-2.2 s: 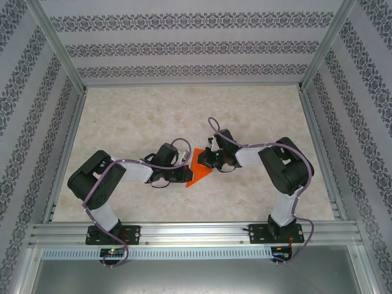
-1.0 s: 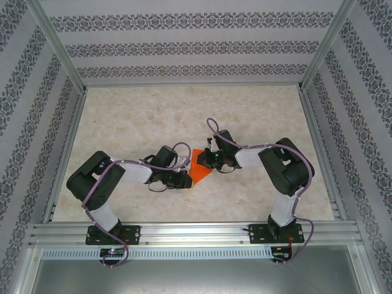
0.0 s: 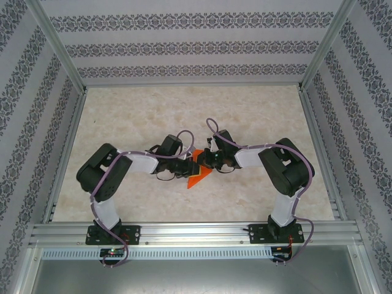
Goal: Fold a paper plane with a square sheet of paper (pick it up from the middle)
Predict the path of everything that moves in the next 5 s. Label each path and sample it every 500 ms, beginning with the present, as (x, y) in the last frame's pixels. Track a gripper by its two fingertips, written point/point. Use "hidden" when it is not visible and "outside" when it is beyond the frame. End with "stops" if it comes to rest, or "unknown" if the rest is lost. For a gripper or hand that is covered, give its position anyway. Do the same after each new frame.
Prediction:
robot's left gripper: (200, 174)/(201, 173) (197, 178)/(199, 177) (192, 185)/(193, 185) (188, 182)/(190, 182) (187, 171)/(190, 170) (187, 171)/(190, 171) (189, 169)/(192, 168) (191, 168)/(194, 167) (194, 165)/(196, 164) (196, 169)/(197, 168) (199, 176)/(199, 176)

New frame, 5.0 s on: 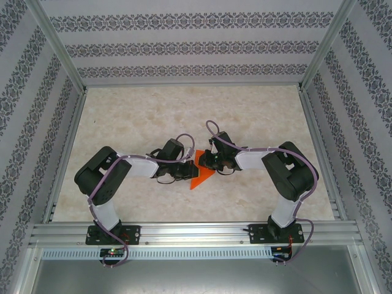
robot's left gripper: (199, 176)/(199, 176) (197, 178)/(198, 178) (197, 178)/(198, 178) (197, 178)/(197, 178) (195, 179)/(195, 179) (197, 167)/(199, 167) (190, 168)/(194, 168) (187, 172)/(192, 172) (187, 174)/(192, 174) (187, 174)/(192, 174) (190, 176)/(194, 176)
robot's right gripper: (199, 164)/(201, 164) (200, 164)/(202, 165) (200, 166)/(201, 167) (204, 159)/(206, 160) (208, 151)/(212, 154) (217, 164)/(224, 169) (209, 169)/(216, 173) (206, 170)/(212, 174) (207, 167)/(213, 171) (207, 169)/(213, 173) (201, 166)/(207, 170)

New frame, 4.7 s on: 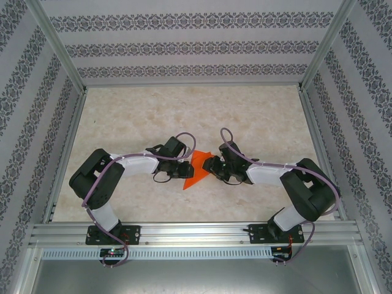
orange paper sheet: (199, 167) (199, 167) (198, 167) (195, 166) (195, 165) (203, 158) (213, 155) (200, 168) (191, 173) stops
robot's left gripper: (188, 176)/(192, 175) (190, 176)/(194, 176) (190, 176)/(194, 176) (185, 172)/(190, 172) (183, 176)/(186, 176) (182, 169)/(186, 168) (162, 161)/(168, 160) (149, 163)/(158, 161) (153, 169)/(162, 168) (165, 171)/(173, 170) (171, 172)/(179, 170)
robot's right gripper: (204, 167)/(209, 172) (200, 165)/(206, 170) (197, 163)/(202, 168) (195, 163)/(200, 167) (192, 162)/(196, 165) (196, 159)/(197, 159) (227, 150)/(227, 150) (197, 167)/(201, 166) (182, 160)/(197, 161) (195, 173)/(197, 173) (194, 179)/(195, 179)

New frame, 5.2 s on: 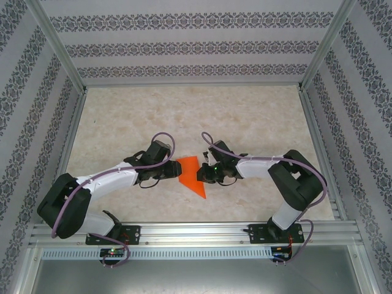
orange paper sheet: (191, 173) (190, 173) (190, 172) (190, 171) (191, 171) (192, 170) (194, 170) (195, 168) stops
robot's left gripper: (171, 172)/(179, 171) (172, 173)/(181, 171) (176, 175)/(185, 172) (177, 174)/(187, 170) (182, 172)/(187, 170) (183, 172)/(187, 170) (186, 171)/(187, 171) stops
robot's right gripper: (197, 180)/(198, 180) (195, 178)/(197, 179) (195, 176)/(196, 178) (195, 176)/(196, 177) (195, 176)/(196, 177) (195, 174)/(197, 175) (196, 173)/(198, 175) (201, 166)/(206, 167) (196, 181)/(204, 176) (189, 184)/(195, 177) (194, 187)/(199, 181)

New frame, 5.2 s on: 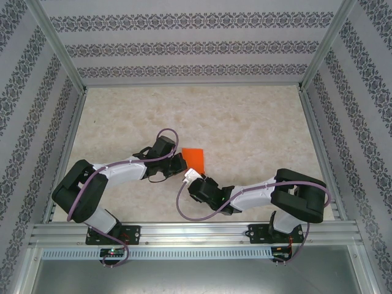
robot's left gripper: (186, 168)/(186, 168) (186, 168)/(186, 168) (186, 168)/(186, 168) (180, 167)/(187, 164) (176, 161)/(185, 157) (177, 162)/(185, 158) (180, 164)/(187, 161) (187, 167)/(194, 163) (192, 165)/(199, 162) (195, 167)/(202, 163) (197, 164)/(204, 161)
robot's right gripper: (192, 185)/(197, 179) (193, 181)/(197, 177) (195, 179)/(196, 178) (197, 179)/(197, 179) (194, 178)/(195, 178) (194, 177)/(194, 177) (195, 176)/(195, 176) (196, 175)/(196, 176) (198, 177)/(198, 177) (198, 177)/(199, 178) (202, 178)/(203, 179)

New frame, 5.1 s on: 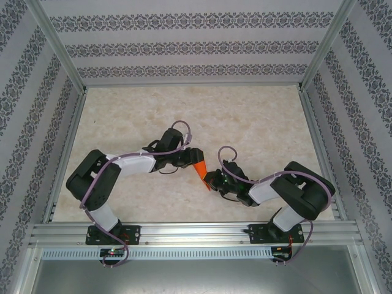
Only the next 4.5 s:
robot's left gripper: (197, 162)/(204, 159) (198, 162)/(205, 160) (200, 166)/(207, 163) (202, 164)/(209, 161) (202, 164)/(209, 162) (201, 161)/(209, 159) (202, 162)/(210, 161) (202, 168)/(210, 167) stops

